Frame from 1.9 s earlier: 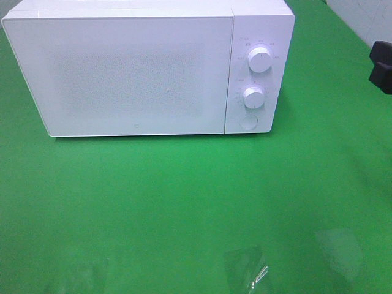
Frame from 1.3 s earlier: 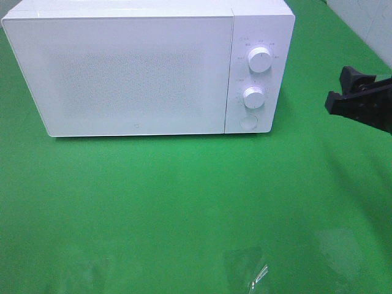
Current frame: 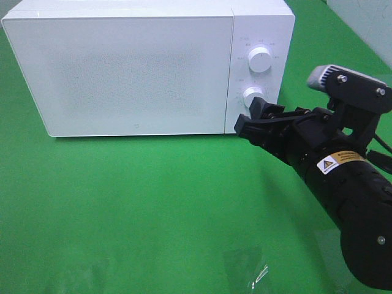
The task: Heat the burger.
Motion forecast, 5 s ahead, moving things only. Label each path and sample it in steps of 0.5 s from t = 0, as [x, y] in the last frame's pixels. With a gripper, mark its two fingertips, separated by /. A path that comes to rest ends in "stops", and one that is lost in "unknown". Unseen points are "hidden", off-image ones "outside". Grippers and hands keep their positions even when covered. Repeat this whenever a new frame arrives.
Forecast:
white microwave door: [125, 76] [125, 76] [125, 76] [125, 76] [125, 76] [125, 76] [125, 76] [125, 76] [125, 76] [125, 76] [120, 85]
black robot gripper: [255, 100]/[260, 100] [270, 101]/[268, 106] [267, 126]/[266, 131] [262, 137]/[262, 142] [257, 131]/[257, 136] [252, 126]/[252, 130] [247, 120]/[247, 124] [253, 117]/[253, 122] [250, 118]/[250, 122] [249, 117]/[249, 121] [246, 118]/[246, 122]

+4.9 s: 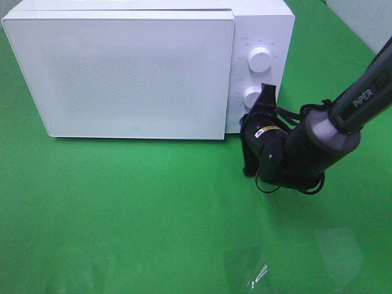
white microwave door: [125, 78] [99, 114] [75, 137] stops
black robot gripper: [246, 118]/[246, 122] [246, 118]/[246, 122] [246, 118]/[246, 123] [246, 119]/[246, 123] [238, 123]/[238, 127] [236, 124]/[236, 128] [229, 132]/[231, 136] [226, 142]/[232, 144] [228, 149]/[242, 153] [238, 145]/[264, 160] [230, 126]/[249, 148]

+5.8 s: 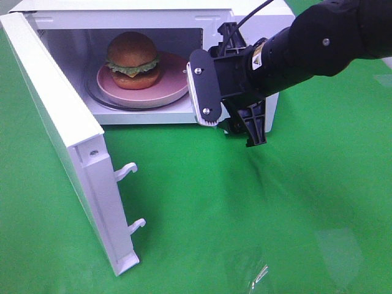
burger with lettuce: [133, 61] [133, 61] [133, 61] [133, 61] [133, 61] [132, 60] [131, 60] [132, 59] [134, 58] [144, 59] [146, 62]
black robot gripper: [216, 96]/[225, 128] [185, 89]/[189, 132] [170, 86]/[172, 126] [164, 80]/[166, 120] [161, 76]/[163, 113] [154, 75]/[154, 110] [147, 80]/[141, 113] [145, 83]/[136, 109] [142, 94]/[139, 102] [145, 96]/[142, 104] [146, 100]/[144, 108]

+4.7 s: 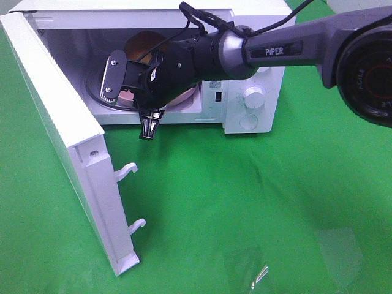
pink plate: [154, 78] [152, 81] [153, 85] [150, 91] [152, 89] [160, 92] [171, 119] [175, 130] [182, 127] [186, 140] [212, 151]
burger with lettuce: [149, 60] [144, 63] [139, 66] [132, 73] [134, 89] [144, 107] [152, 126] [156, 132] [163, 129] [165, 143] [191, 154]
black robot gripper: [146, 97]/[143, 105] [146, 102]/[145, 109] [152, 110]/[153, 116] [159, 119]/[161, 126] [172, 125]/[174, 132] [186, 134]/[189, 141] [194, 154]/[196, 161] [196, 162]/[198, 168] [203, 160]/[206, 167] [212, 178]/[214, 185] [242, 192]/[245, 200]

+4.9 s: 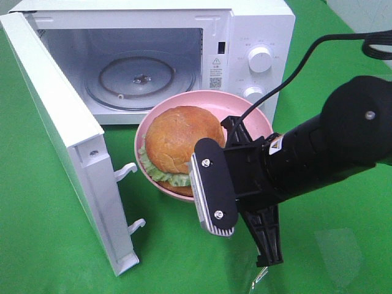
pink plate: [205, 146] [243, 170] [273, 172] [296, 173] [341, 174] [386, 175] [391, 180] [391, 191] [391, 199] [391, 205] [391, 205]
burger with lettuce: [183, 150] [222, 171] [252, 167] [274, 166] [321, 162] [369, 158] [385, 165] [391, 175] [391, 182] [391, 186] [391, 186]
black robot gripper: [234, 187]/[236, 194] [276, 213]/[277, 221] [303, 216]/[303, 224] [326, 216]/[326, 225] [355, 213]/[353, 221] [383, 210]/[380, 217] [389, 208]/[386, 215] [386, 209]/[383, 216] [380, 205]/[374, 215] [379, 190]/[355, 207] [389, 171]/[356, 193]

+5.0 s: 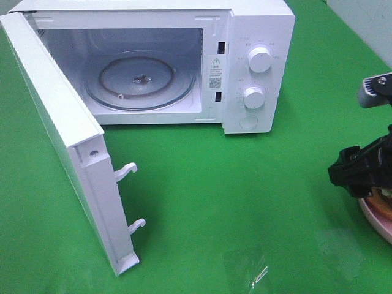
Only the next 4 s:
black robot gripper: [389, 171]/[356, 193] [391, 183]/[385, 205] outside outside outside outside outside outside outside

